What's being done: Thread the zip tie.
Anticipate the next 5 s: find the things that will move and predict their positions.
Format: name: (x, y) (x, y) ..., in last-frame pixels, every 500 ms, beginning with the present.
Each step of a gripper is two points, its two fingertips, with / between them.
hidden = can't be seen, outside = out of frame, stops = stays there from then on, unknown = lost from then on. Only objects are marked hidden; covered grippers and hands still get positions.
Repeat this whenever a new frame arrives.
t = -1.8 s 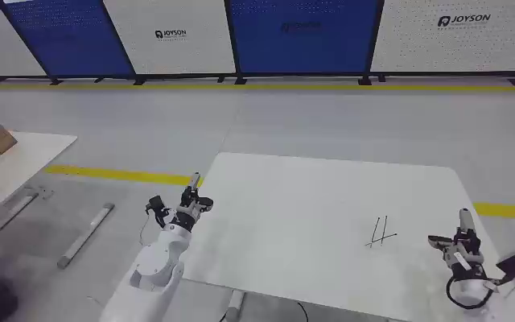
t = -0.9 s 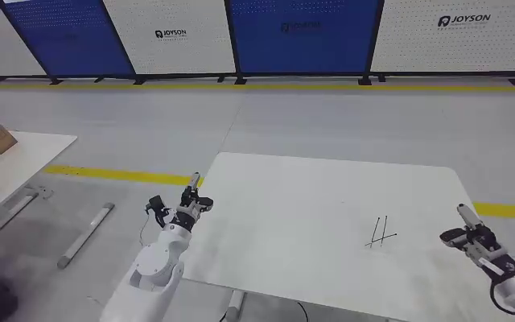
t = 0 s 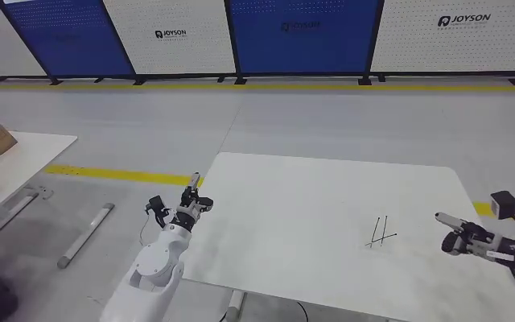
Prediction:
robot's right gripper: (437, 216)/(442, 243) (409, 210)/(421, 240) (408, 217)/(419, 238) (398, 233)/(416, 242) (393, 227)/(406, 240) (392, 226)/(406, 241) (385, 225)/(400, 242) (388, 225)/(400, 241) (389, 227)/(397, 239) stops

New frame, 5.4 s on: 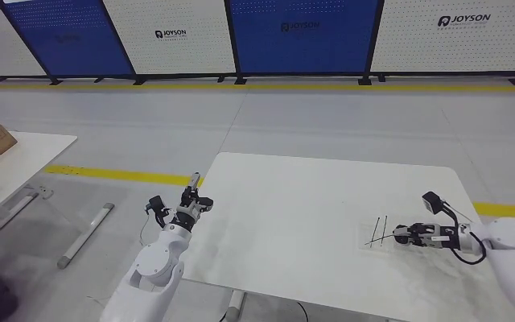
black zip tie: (381, 238) (387, 224) (382, 215) (371, 209) (361, 207) (354, 208) (351, 209) (339, 216) (328, 218) (319, 215) (311, 210)
robot's left gripper: (207, 199)/(196, 172) (207, 199)/(196, 172) (207, 199)/(196, 172) (207, 199)/(196, 172) (207, 199)/(196, 172) (213, 202)/(206, 174) (249, 233)/(255, 206) (258, 238)/(266, 211) (277, 240)/(286, 212) (297, 232)/(300, 206) (300, 232)/(303, 205)
robot's right gripper: (392, 233)/(393, 235) (393, 227)/(393, 227) (407, 214)/(407, 214) (398, 217)/(397, 217) (368, 204)/(368, 205) (368, 204)/(368, 205) (368, 204)/(368, 205) (355, 210)/(354, 210) (344, 216)/(344, 216) (333, 207)/(333, 208) (328, 209)/(328, 209)

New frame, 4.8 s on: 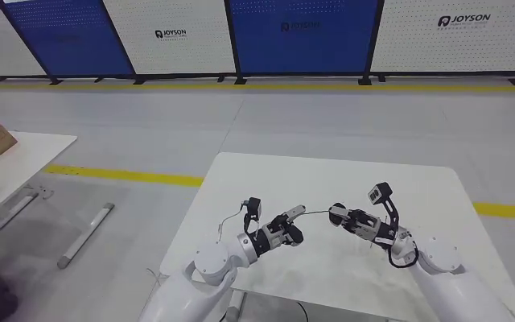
black zip tie: (315, 213) (305, 205) (303, 205) (303, 205) (303, 205) (303, 205) (303, 205) (303, 205) (303, 204) (296, 201) (293, 198)
robot's left gripper: (300, 232)/(303, 205) (306, 220)/(305, 192) (306, 215)/(304, 187) (301, 208)/(302, 183) (299, 209)/(300, 185) (306, 199)/(306, 195) (306, 199)/(306, 199) (306, 207)/(308, 197) (308, 202)/(308, 202) (302, 200)/(302, 199) (299, 197)/(299, 197)
robot's right gripper: (328, 210)/(328, 210) (318, 204)/(318, 204) (316, 204)/(316, 204) (316, 204)/(316, 204) (316, 204)/(316, 204) (316, 204)/(316, 204) (316, 204)/(316, 204) (316, 204)/(316, 204) (316, 204)/(316, 204) (335, 199)/(325, 213) (346, 198)/(332, 217)

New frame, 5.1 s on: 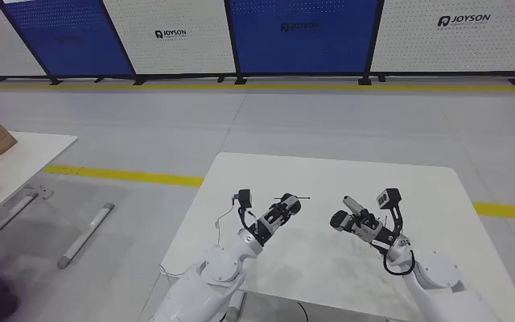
black zip tie: (292, 198) (257, 182) (253, 187) (280, 200) (273, 185) (266, 180) (281, 193) (292, 201) (292, 201) (294, 204) (298, 208)
robot's left gripper: (297, 195)/(297, 195) (261, 178)/(261, 178) (258, 183)/(257, 183) (285, 198)/(285, 198) (283, 186)/(283, 186) (263, 170)/(263, 170) (291, 194)/(291, 194) (297, 199)/(297, 198) (297, 199)/(297, 198) (299, 200)/(299, 200) (304, 207)/(304, 207)
robot's right gripper: (346, 198)/(332, 217) (346, 198)/(332, 217) (346, 198)/(332, 217) (346, 198)/(332, 217) (346, 198)/(332, 217) (346, 198)/(332, 217) (346, 198)/(332, 217) (346, 198)/(332, 217) (353, 200)/(346, 214) (363, 195)/(367, 212) (363, 195)/(367, 212)

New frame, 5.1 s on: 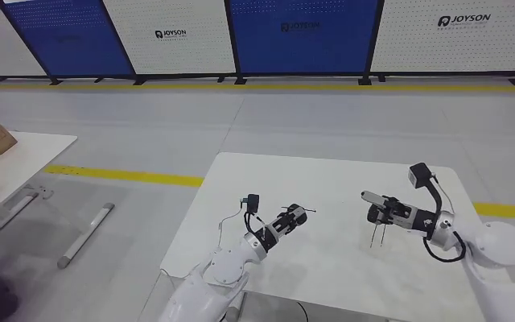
robot's right gripper: (363, 195)/(368, 211) (367, 201)/(396, 212) (349, 195)/(381, 209) (346, 204)/(382, 212) (353, 210)/(393, 217) (351, 228)/(392, 229) (351, 225)/(391, 230) (362, 227)/(389, 232) (366, 228)/(387, 233) (366, 230)/(377, 233) (364, 229)/(379, 233)

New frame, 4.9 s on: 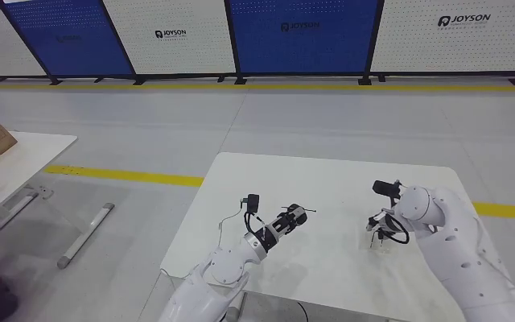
black zip tie: (375, 232) (375, 232) (374, 231) (375, 228) (378, 221) (380, 212) (382, 200) (382, 190) (374, 185) (371, 185) (361, 190)
robot's right gripper: (365, 229)/(379, 233) (363, 228)/(379, 233) (366, 229)/(375, 232) (369, 230)/(369, 230) (380, 213)/(380, 213) (378, 215)/(379, 215) (383, 191)/(383, 191) (384, 189)/(384, 189) (371, 180)/(372, 180) (372, 181)/(372, 181) (358, 187)/(359, 188)

